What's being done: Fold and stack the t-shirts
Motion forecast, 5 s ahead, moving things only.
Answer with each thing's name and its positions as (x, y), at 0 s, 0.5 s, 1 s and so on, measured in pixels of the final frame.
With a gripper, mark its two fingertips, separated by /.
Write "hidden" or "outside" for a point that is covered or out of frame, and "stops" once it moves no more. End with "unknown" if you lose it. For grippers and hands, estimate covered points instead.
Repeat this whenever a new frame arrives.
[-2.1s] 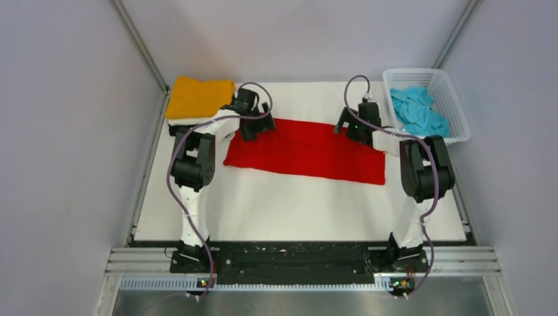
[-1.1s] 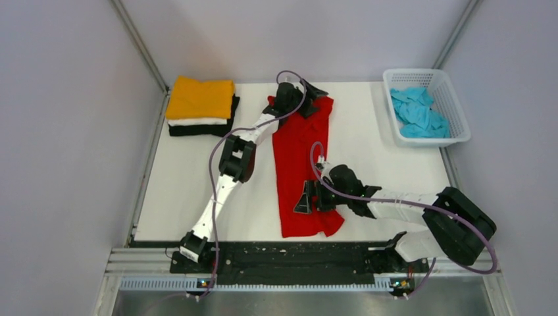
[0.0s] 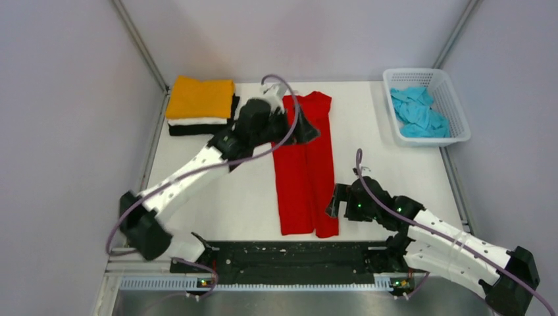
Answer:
red t-shirt: (303, 164) (303, 164) (303, 164) (302, 165) (302, 170) (301, 160) (301, 148) (301, 143) stops
robot's left gripper: (297, 133)/(318, 131) (263, 229)/(284, 227) (286, 233)/(293, 232) (289, 232)/(289, 232) (277, 241)/(277, 241) (276, 210)/(276, 210) (277, 165)/(277, 165) (277, 151)/(277, 151) (265, 146)/(283, 138) (254, 162)/(273, 154) (267, 183)/(279, 177)
robot's right gripper: (326, 210)/(349, 213) (328, 227)/(348, 229) (330, 230)/(341, 232) (334, 232)/(335, 232) (334, 241)/(334, 241) (331, 213)/(331, 213) (329, 165)/(330, 165) (328, 146)/(328, 146) (324, 135)/(332, 138) (326, 151)/(345, 159) (328, 175)/(341, 182)

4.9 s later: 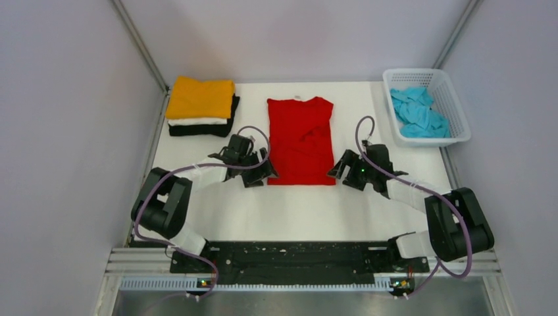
red t-shirt: (301, 141) (301, 141) (302, 145) (302, 154) (301, 177) (300, 166) (300, 162) stops
robot's left gripper: (263, 184)/(279, 177) (270, 182)/(277, 178) (270, 183)/(274, 181) (269, 197)/(269, 197) (261, 204)/(261, 204) (262, 156)/(262, 156) (268, 137)/(268, 137) (252, 136)/(272, 129) (263, 143)/(281, 136) (275, 138)/(292, 130) (268, 139)/(286, 131)
robot's right gripper: (327, 174)/(342, 182) (327, 177)/(335, 181) (327, 178)/(333, 181) (331, 198)/(331, 198) (336, 210)/(336, 210) (336, 167)/(337, 167) (335, 148)/(335, 148) (323, 131)/(342, 138) (312, 136)/(326, 142) (304, 132)/(317, 139) (310, 132)/(326, 140)

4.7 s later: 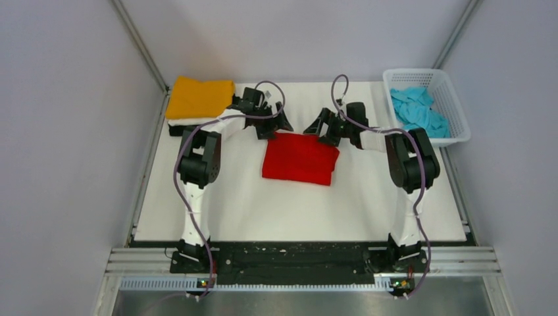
red t-shirt: (300, 158) (300, 158) (300, 158) (302, 159) (298, 156) (262, 124) (232, 89) (229, 76) (233, 72) (217, 85) (206, 92)
robot's left gripper: (275, 138)/(291, 130) (250, 134)/(271, 127) (253, 163)/(273, 156) (273, 159)/(285, 157) (275, 150)/(275, 150) (240, 111)/(241, 111) (220, 78)/(221, 78) (217, 66)/(218, 66) (220, 56)/(221, 56) (200, 67)/(201, 67) (187, 88)/(190, 88)
robot's right gripper: (304, 133)/(317, 141) (332, 120)/(351, 126) (360, 159)/(382, 169) (364, 164)/(386, 174) (366, 163)/(389, 174) (365, 166)/(388, 177) (364, 166)/(387, 177) (366, 165)/(390, 177) (369, 165)/(392, 177) (371, 166)/(395, 178) (373, 168)/(397, 180)

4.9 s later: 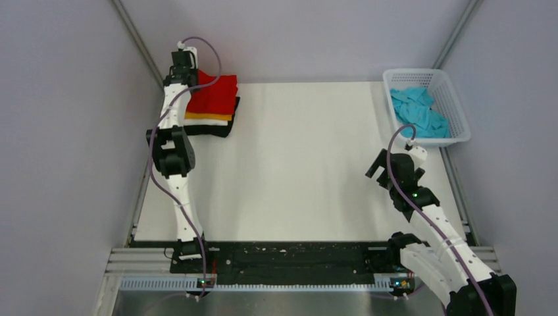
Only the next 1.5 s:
robot's left gripper: (190, 89)/(191, 89) (162, 88)/(184, 82) (186, 107)/(208, 95) (203, 186)/(224, 175)

